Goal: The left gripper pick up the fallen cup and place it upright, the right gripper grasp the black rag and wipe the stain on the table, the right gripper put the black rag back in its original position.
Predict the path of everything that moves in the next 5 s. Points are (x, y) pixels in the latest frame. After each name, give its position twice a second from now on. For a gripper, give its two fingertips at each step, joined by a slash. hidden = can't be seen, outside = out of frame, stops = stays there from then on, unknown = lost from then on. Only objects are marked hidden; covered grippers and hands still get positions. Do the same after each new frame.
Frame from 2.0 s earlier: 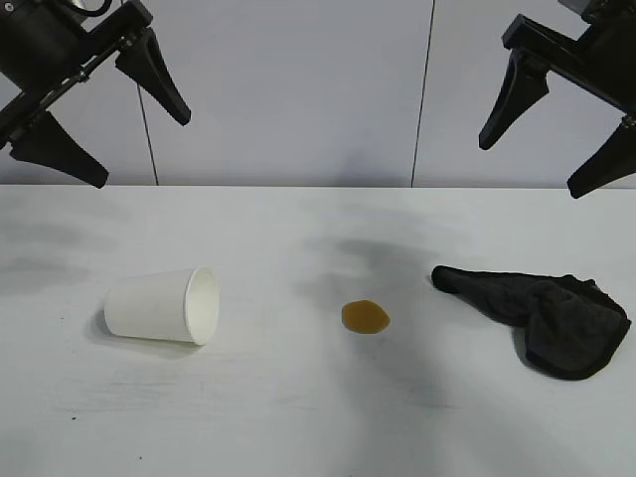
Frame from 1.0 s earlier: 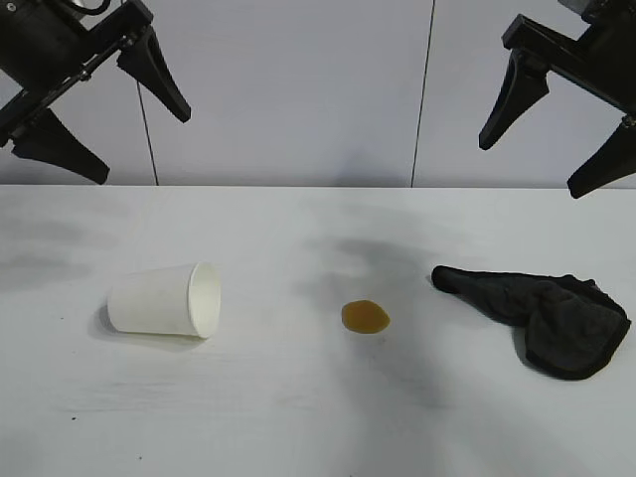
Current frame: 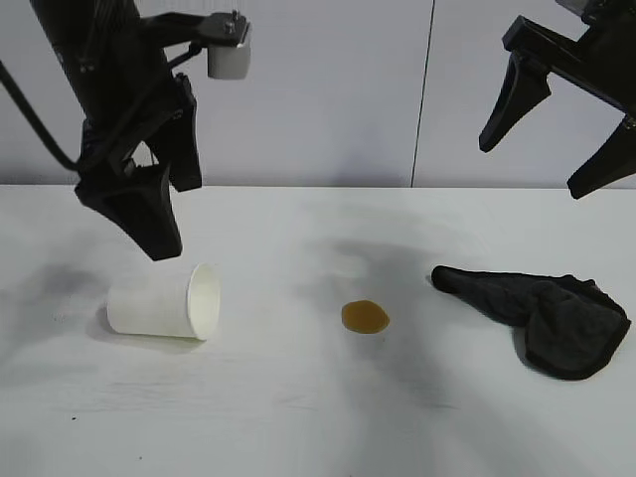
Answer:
white paper cup: (165, 302) (165, 303) (160, 316) (161, 318) (162, 318) (162, 317) (178, 262) (180, 180) (182, 222) (183, 271) (188, 297)
robot's left gripper: (192, 218)/(172, 261) (216, 260)/(200, 313) (221, 307)/(207, 360) (205, 326)/(180, 381) (202, 334)/(178, 385) (201, 343)/(182, 382) (220, 261)/(214, 291) (224, 130)/(219, 149) (222, 181)/(223, 208) (223, 255)/(225, 280) (223, 252)/(225, 283)

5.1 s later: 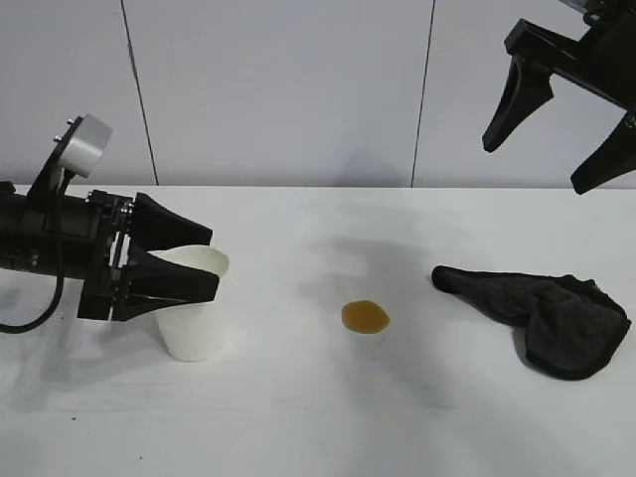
black rag: (548, 316) (548, 316) (548, 316) (548, 316) (547, 316) (538, 314) (498, 293) (428, 303) (367, 325) (399, 316) (473, 309)
robot's left gripper: (223, 251)/(225, 285) (202, 167)/(221, 174) (138, 193)/(191, 181) (126, 197)/(181, 187) (129, 202)/(185, 188) (141, 222)/(200, 196) (132, 226)/(194, 200) stops
robot's right gripper: (507, 165)/(562, 191) (508, 166)/(564, 191) (567, 199)/(626, 207) (524, 279)/(579, 280) (531, 321)/(568, 320) (552, 332)/(555, 332) (514, 285)/(517, 286) (394, 282)/(397, 282) (365, 337)/(368, 337) (396, 327)/(399, 328) (483, 315)/(486, 316)

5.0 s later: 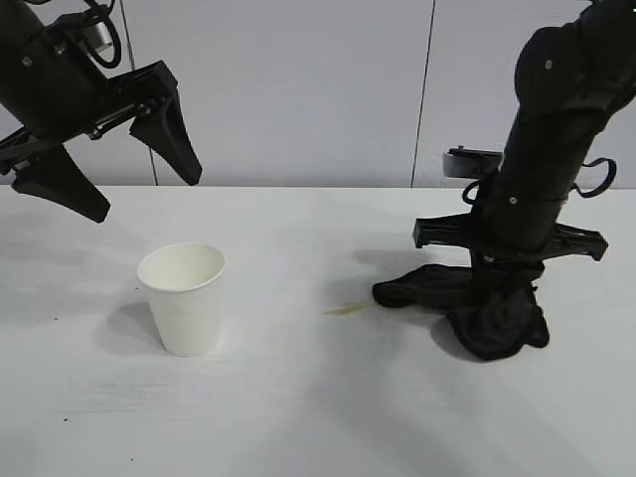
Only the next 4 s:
black rag: (473, 309) (471, 306) (375, 324) (354, 298) (406, 292) (469, 322) (495, 335) stops
robot's right gripper: (478, 315)/(481, 315) (471, 295)/(474, 296) (351, 324)/(353, 324) (324, 300)/(326, 300) (385, 291)/(388, 291) (480, 333)/(483, 333) (456, 296)/(522, 302) (452, 209)/(521, 224) (446, 197)/(512, 220)

